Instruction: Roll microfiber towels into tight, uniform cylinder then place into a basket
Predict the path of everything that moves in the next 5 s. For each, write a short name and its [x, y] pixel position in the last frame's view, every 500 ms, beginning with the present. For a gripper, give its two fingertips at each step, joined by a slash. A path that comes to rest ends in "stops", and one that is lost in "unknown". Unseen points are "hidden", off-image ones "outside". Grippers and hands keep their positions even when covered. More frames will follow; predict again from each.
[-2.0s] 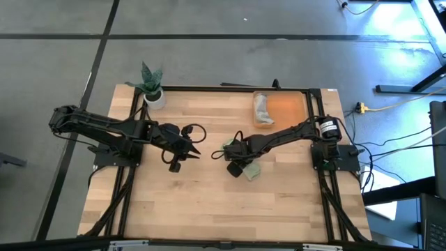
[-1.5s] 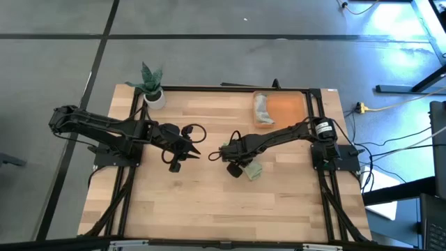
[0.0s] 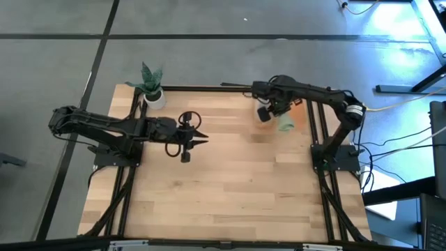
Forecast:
green microfiber towel: [284, 112] [282, 110] [280, 109] [278, 107] [277, 107] [274, 107] stops
robot's left gripper: [208, 138]/[208, 141] [208, 136]/[208, 139] [208, 134]/[208, 137] [207, 127]/[208, 130] [207, 127]/[208, 130] [207, 127]/[208, 130] [207, 127]/[208, 130] [207, 127]/[208, 130] [208, 125]/[209, 128] [196, 118]/[196, 118] [169, 119]/[169, 119]
robot's right gripper: [279, 114]/[281, 113] [281, 104]/[283, 104] [274, 107]/[276, 107] [275, 109]/[276, 109] [274, 109]/[275, 109] [270, 112]/[272, 111] [267, 114]/[274, 112] [268, 104]/[277, 101] [268, 96]/[277, 92] [270, 106]/[272, 104] [265, 126]/[265, 126]

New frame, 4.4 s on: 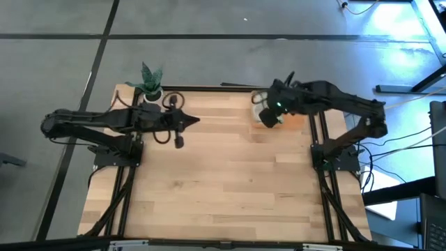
robot's left gripper: [201, 120]/[201, 120] [173, 117]/[173, 117] [154, 120]/[154, 120] [161, 124]/[161, 124] [169, 129]/[169, 129] [177, 136]/[177, 136] stops
robot's right gripper: [269, 104]/[273, 100] [264, 122]/[265, 121] [267, 146]/[267, 146] [284, 151]/[284, 151] [291, 151]/[291, 150] [285, 149]/[285, 149] [281, 141]/[281, 140] stops

